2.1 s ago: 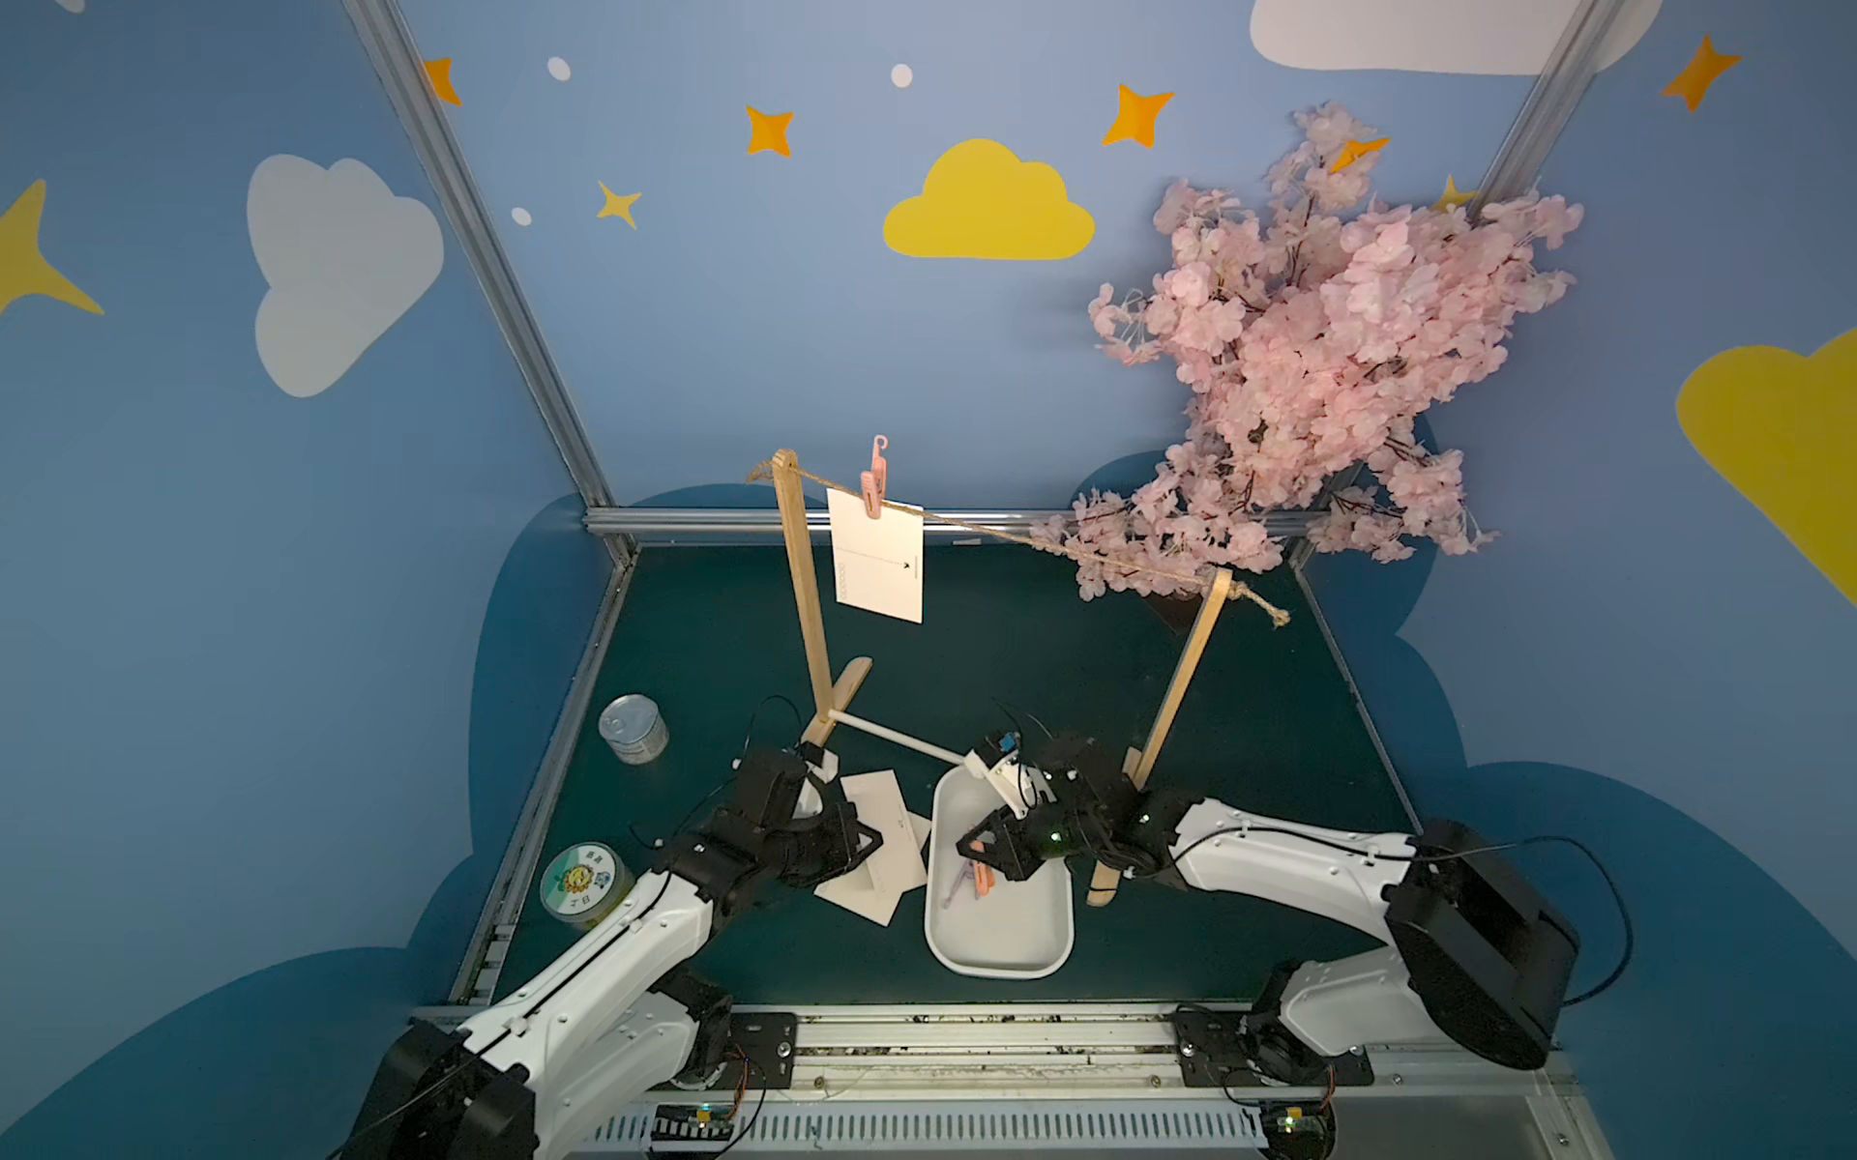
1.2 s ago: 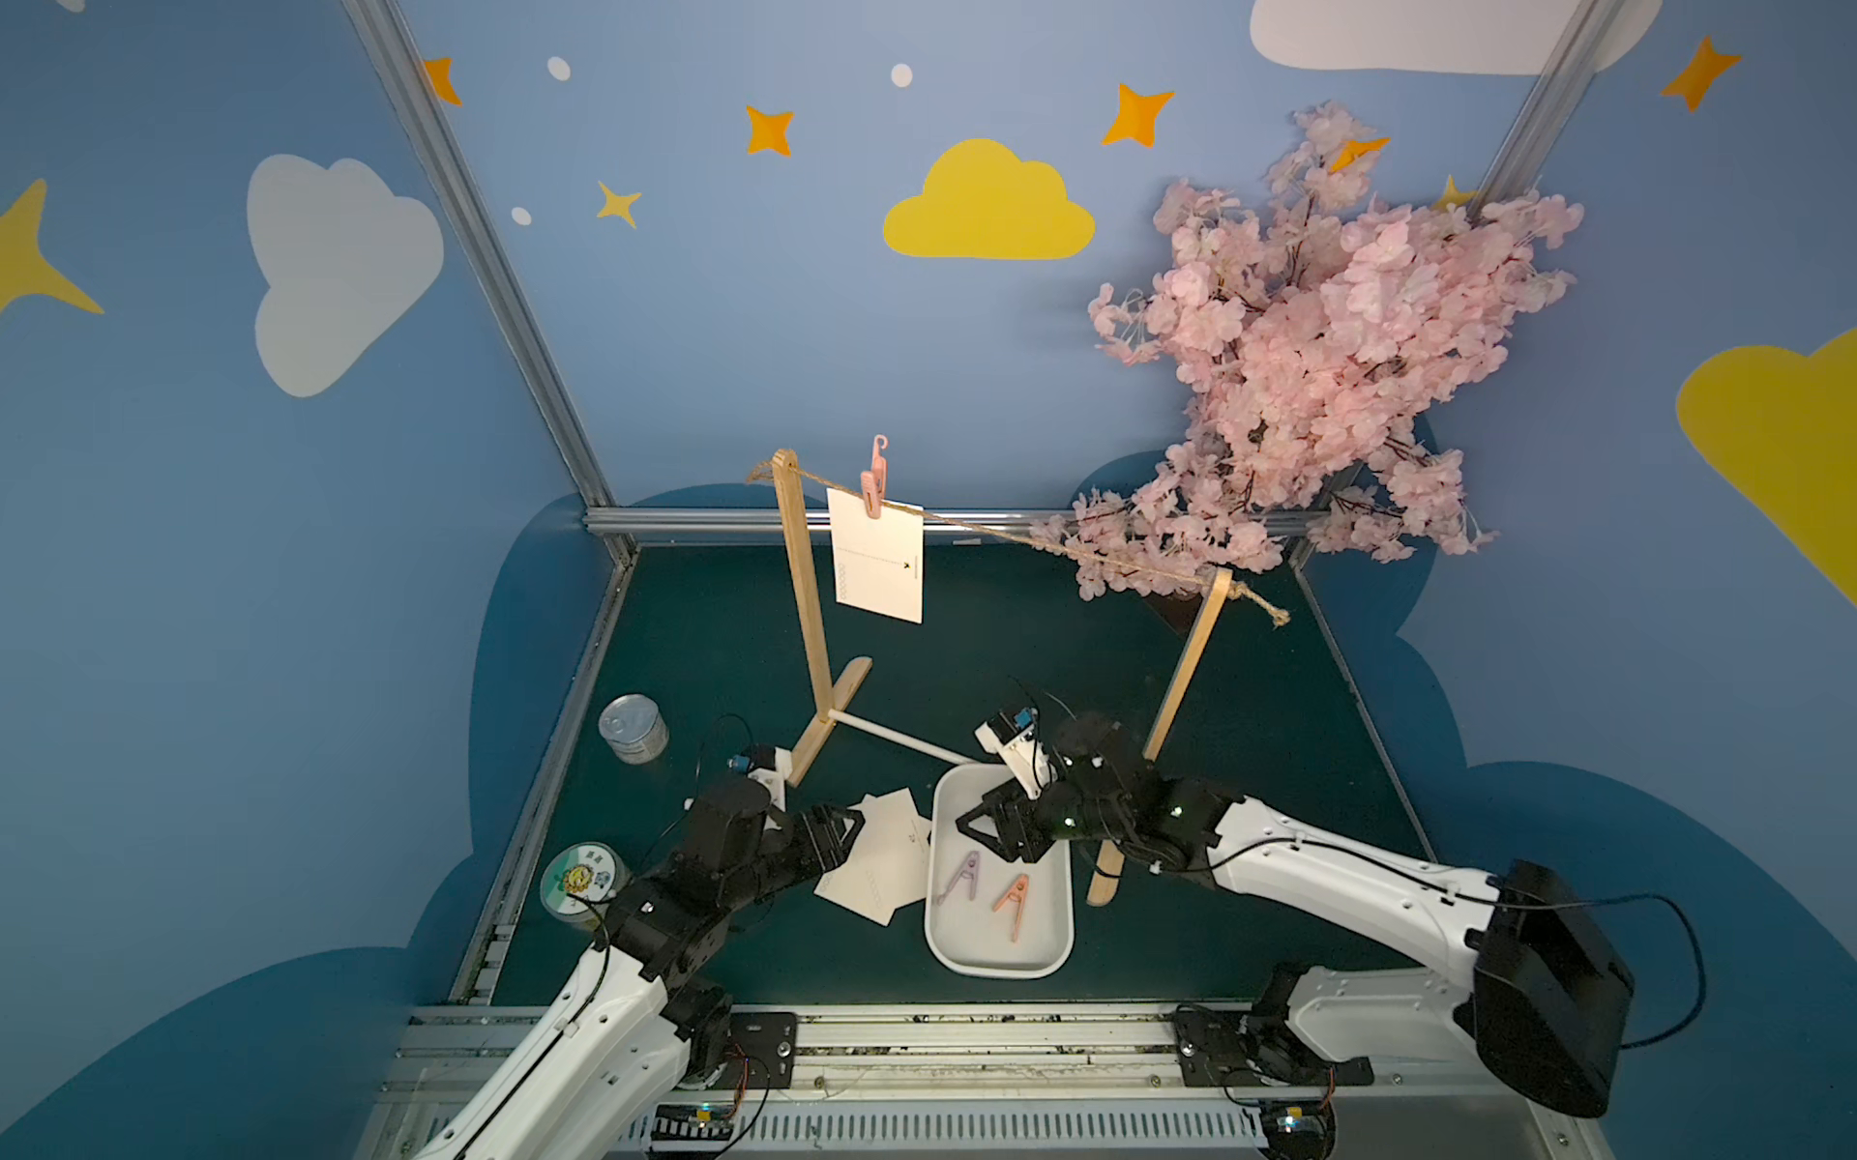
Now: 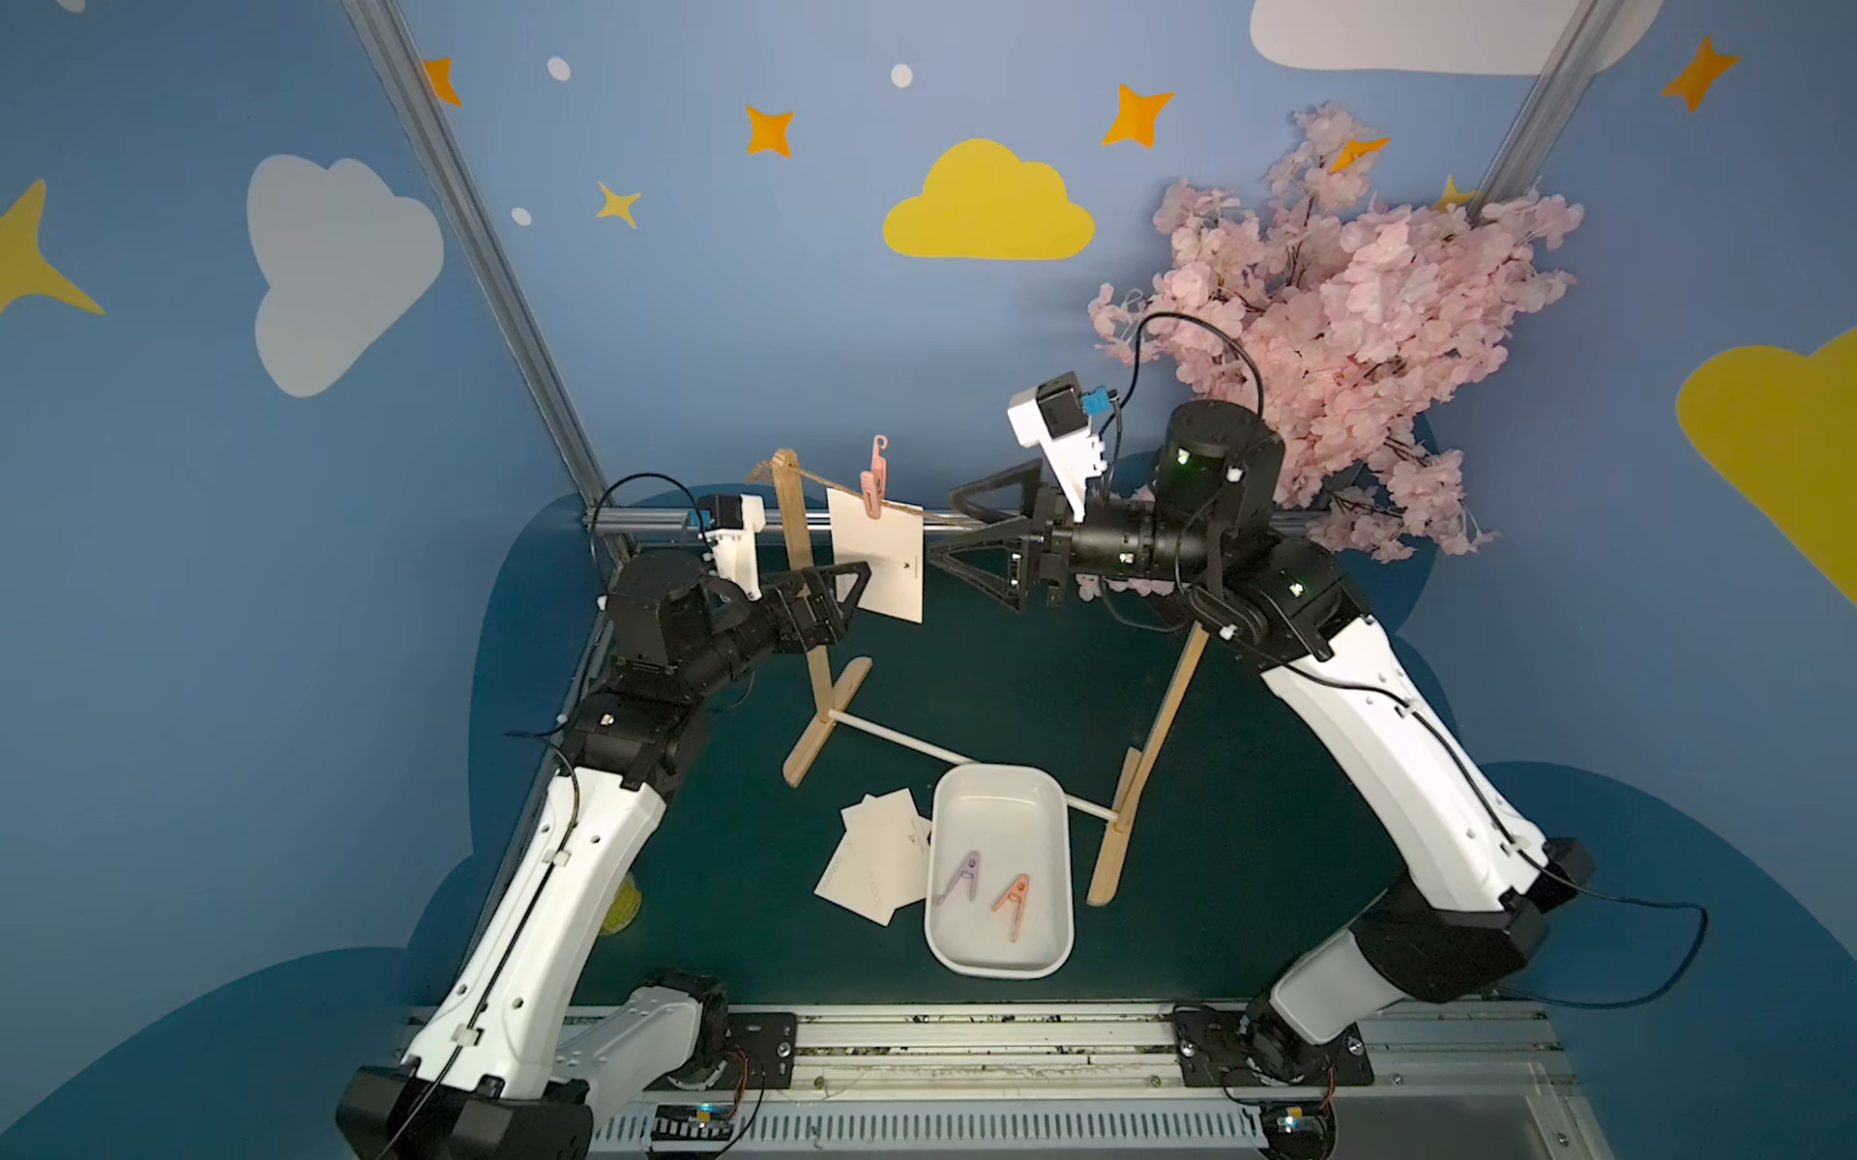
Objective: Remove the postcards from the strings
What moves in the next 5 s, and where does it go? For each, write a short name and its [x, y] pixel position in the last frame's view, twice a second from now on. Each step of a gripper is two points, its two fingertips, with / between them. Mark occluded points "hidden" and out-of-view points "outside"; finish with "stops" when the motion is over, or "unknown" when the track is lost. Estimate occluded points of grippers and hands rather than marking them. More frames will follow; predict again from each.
left gripper: [868, 565]/[856, 592] [882, 539]/[872, 558] [893, 531]/[884, 547] [900, 551]/[895, 564] [901, 563]/[898, 574] [894, 561]/[891, 571] stops
right gripper: [952, 499]/[928, 554] [941, 470]/[924, 523] [932, 451]/[919, 500] [904, 445]/[891, 488] [879, 447]/[861, 488] [870, 451]/[848, 494] [868, 452]/[844, 496] [887, 440]/[859, 484] [891, 424]/[862, 465] [880, 433]/[851, 471] [870, 440]/[843, 477]

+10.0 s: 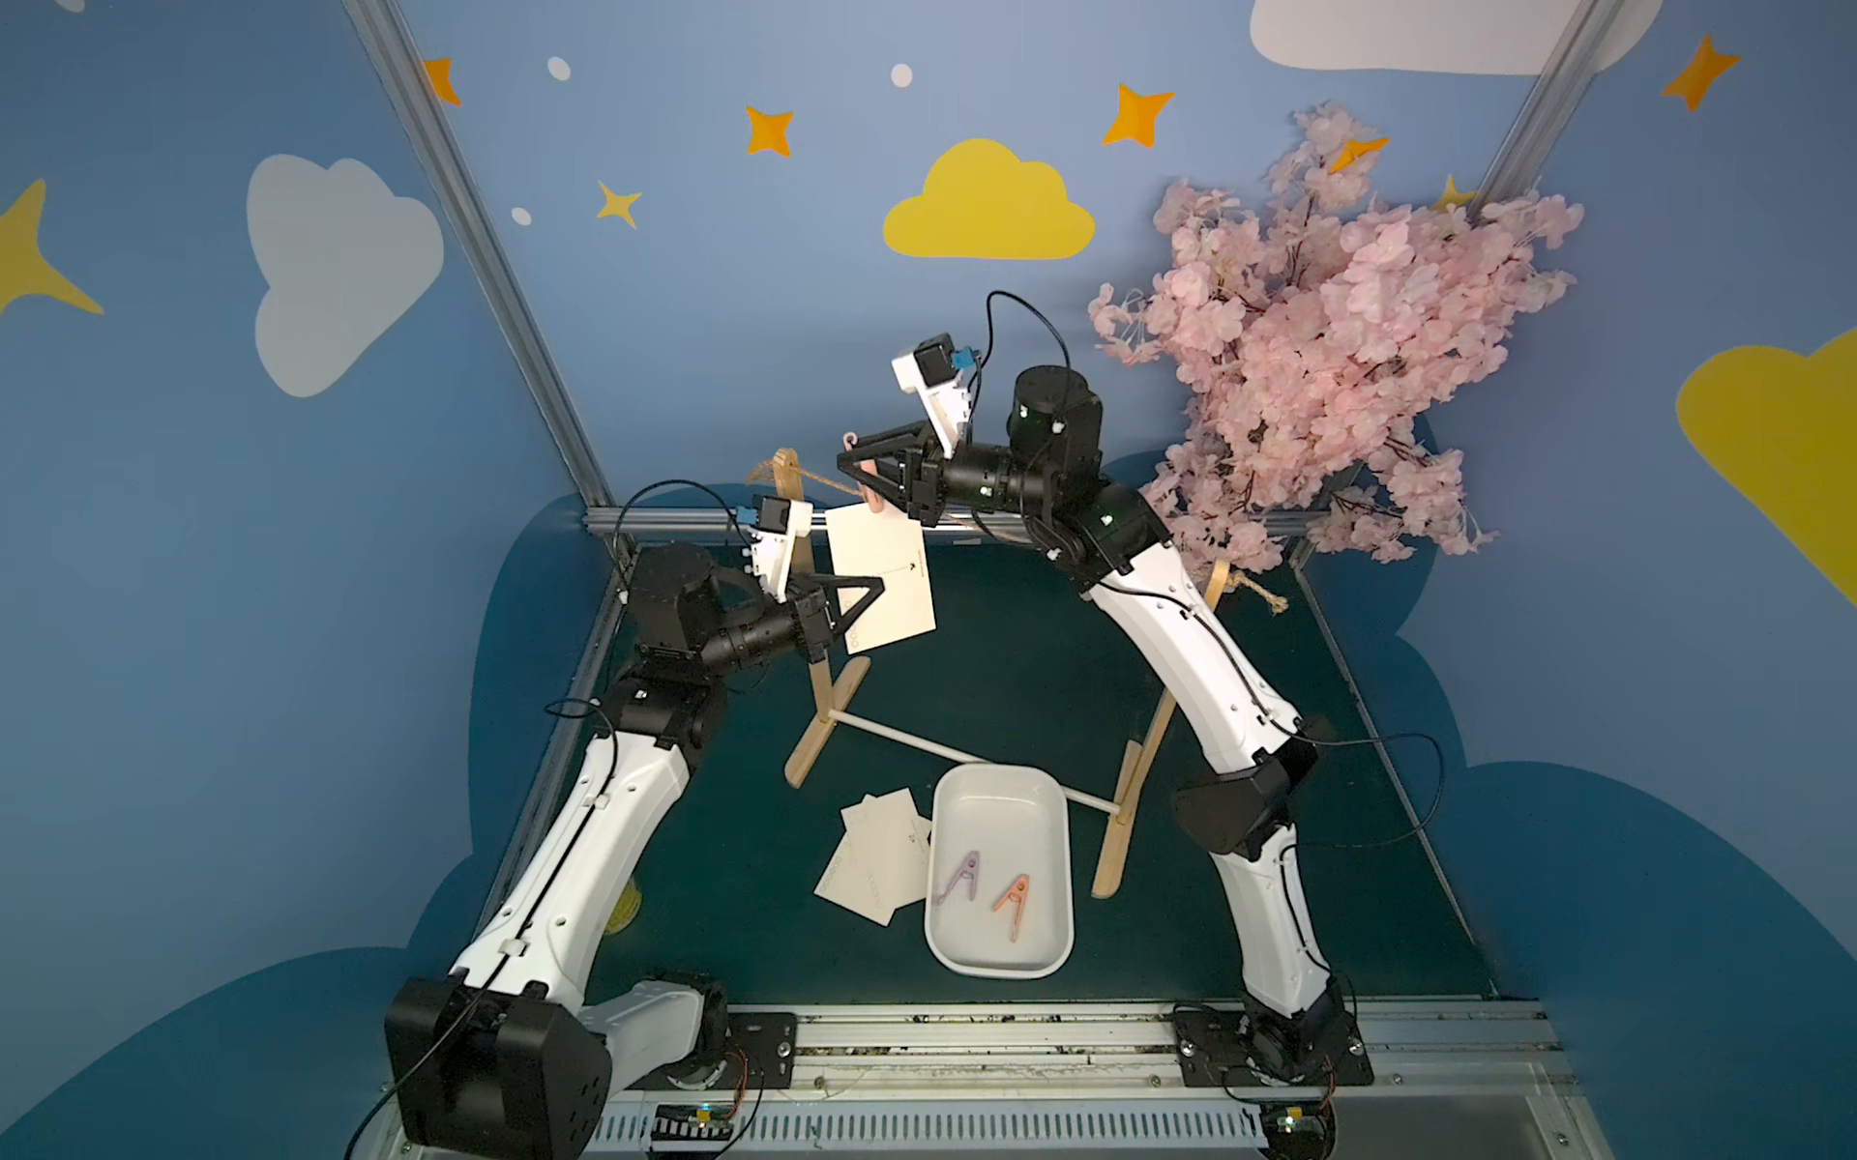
pink clothespin: [865, 473] [871, 461] [871, 461] [868, 458] [859, 476] [861, 480] [868, 475] [866, 480] [871, 475] [881, 453] [906, 501]
right gripper: [844, 452]/[836, 464] [850, 438]/[844, 449] [853, 435]/[847, 447] [850, 435]/[844, 447] [846, 452]/[838, 466] [853, 452]/[836, 475] [865, 447]/[836, 482] [860, 454]/[846, 476] [861, 450]/[854, 464] [871, 432]/[864, 444] [894, 481]/[889, 493]

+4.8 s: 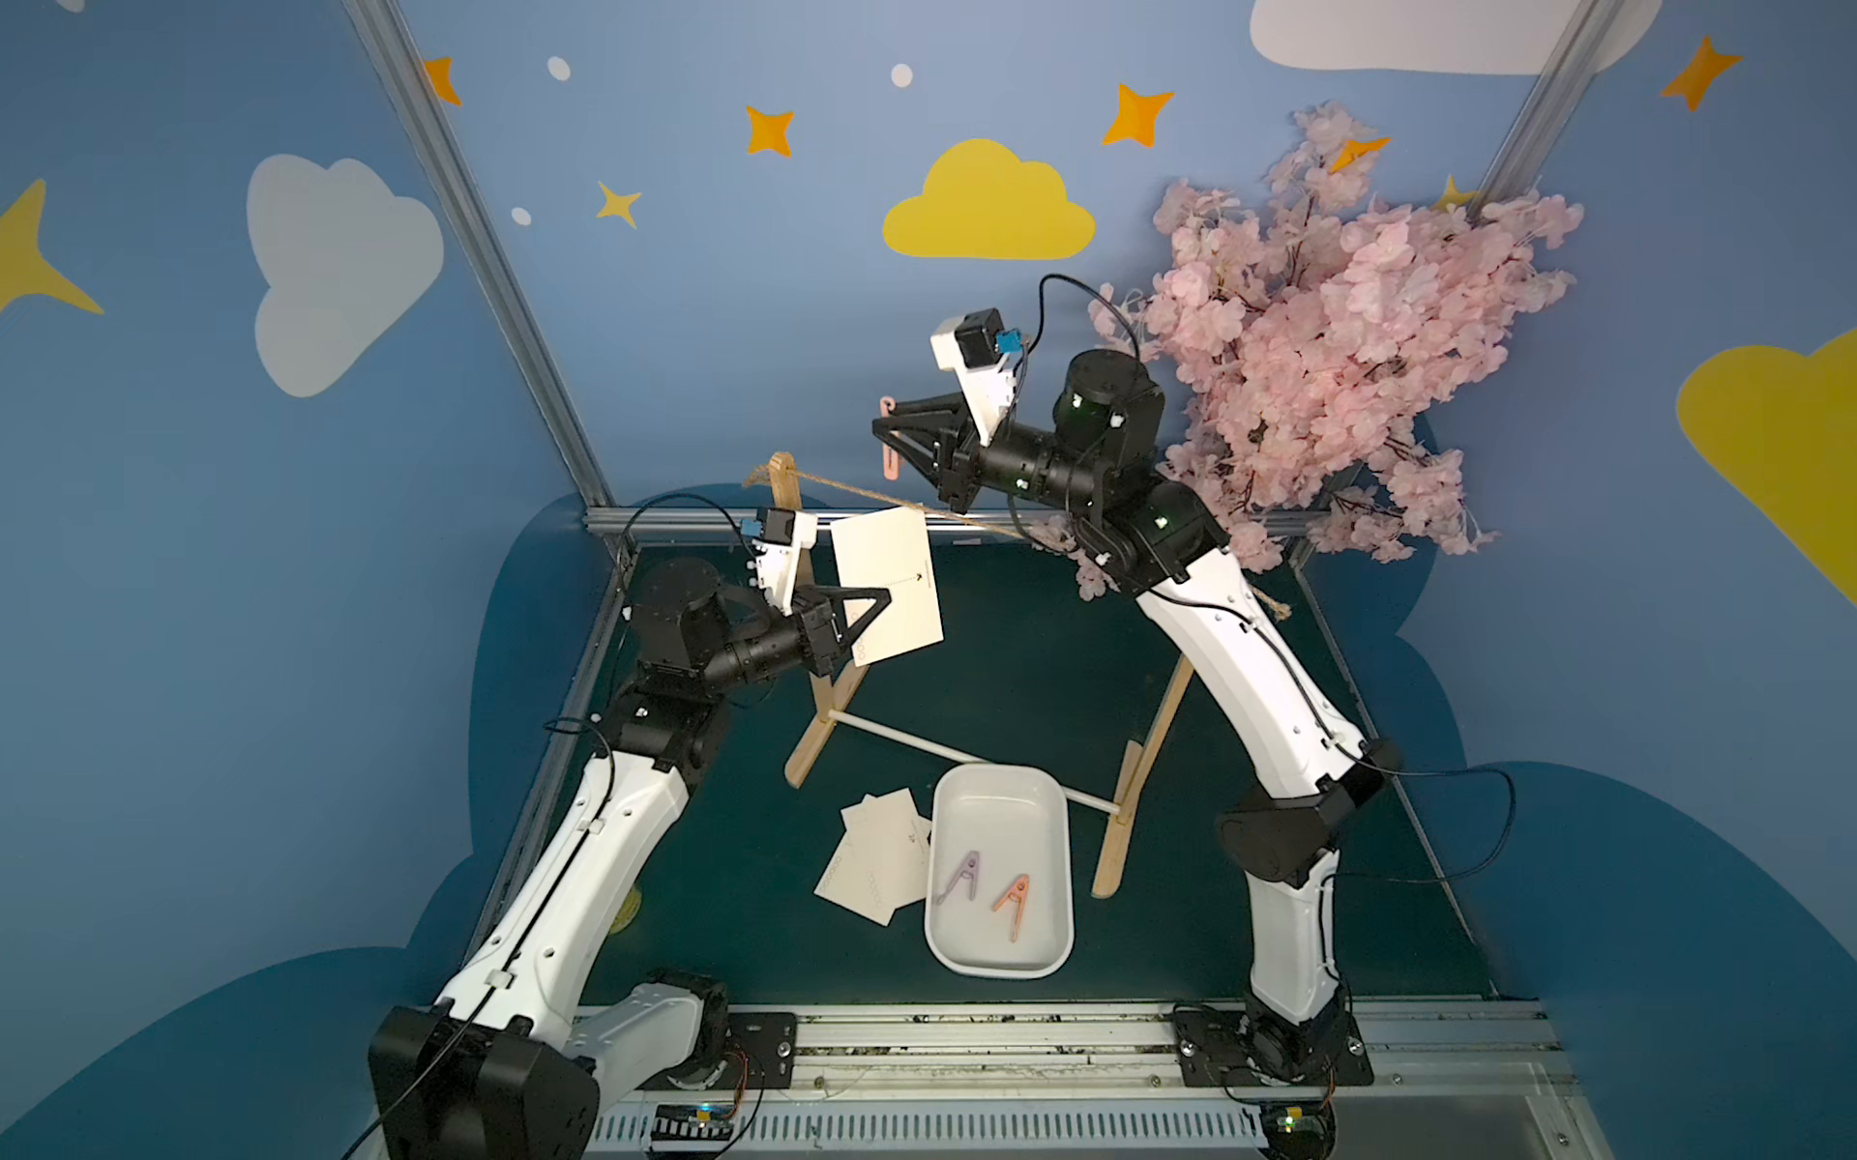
cream postcard: [888, 586] [883, 649] [877, 712] [879, 781] [888, 826] stops
pink clothespin: [888, 441] [934, 592] [980, 744] [997, 824] [996, 853] [991, 839] stops
left gripper: [891, 592]/[891, 597] [887, 654]/[887, 659] [883, 716]/[883, 721] [890, 766]/[890, 773] [894, 791]/[891, 802] [870, 777]/[866, 800] [849, 763]/[853, 799] [820, 727]/[832, 770] [772, 701]/[787, 744] [765, 705]/[773, 745] [782, 712]/[783, 752]
right gripper: [876, 420]/[871, 432] [921, 572]/[917, 584] [966, 724]/[963, 735] [979, 805]/[978, 817] [989, 841]/[1001, 863] [1058, 813]/[1074, 853] [1141, 798]/[1142, 842] [1190, 755]/[1178, 800] [1204, 708]/[1190, 752] stops

